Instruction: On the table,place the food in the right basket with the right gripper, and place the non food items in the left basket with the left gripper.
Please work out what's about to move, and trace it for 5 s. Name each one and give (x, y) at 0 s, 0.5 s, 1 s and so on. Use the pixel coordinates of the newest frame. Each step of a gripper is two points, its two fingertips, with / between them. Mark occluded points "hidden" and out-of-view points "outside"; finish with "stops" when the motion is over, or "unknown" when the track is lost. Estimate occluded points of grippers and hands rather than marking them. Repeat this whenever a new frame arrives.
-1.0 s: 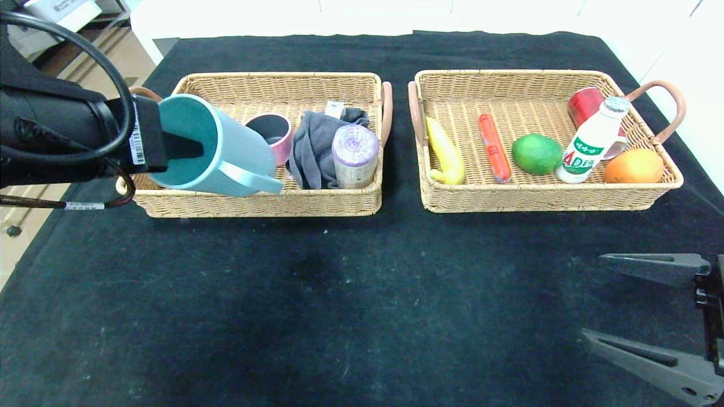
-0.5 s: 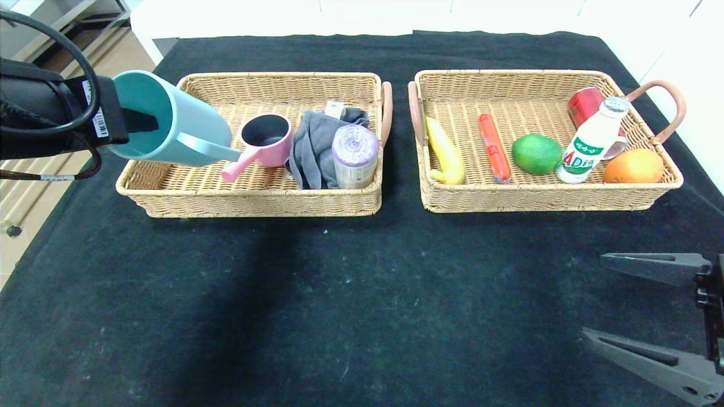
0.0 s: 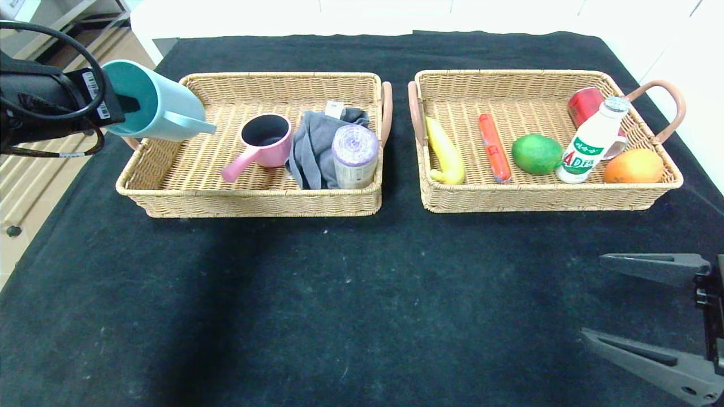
light blue mug: (153, 103) (176, 114) (188, 125) (199, 136) (202, 142) stops
left gripper: (140, 105)/(134, 109) (163, 116)/(156, 119) (174, 126)/(168, 130) (189, 129)/(181, 132) (198, 130)/(179, 127) (198, 142)/(162, 138) (171, 182)/(118, 178) (131, 236)/(63, 230) outside outside outside
right gripper: (598, 258)/(581, 330) (598, 258)/(581, 330) (599, 257)/(581, 329) (600, 256)/(581, 328) (601, 255)/(582, 327) (601, 254)/(584, 325) (634, 248)/(614, 316) (683, 241)/(657, 302) outside outside outside

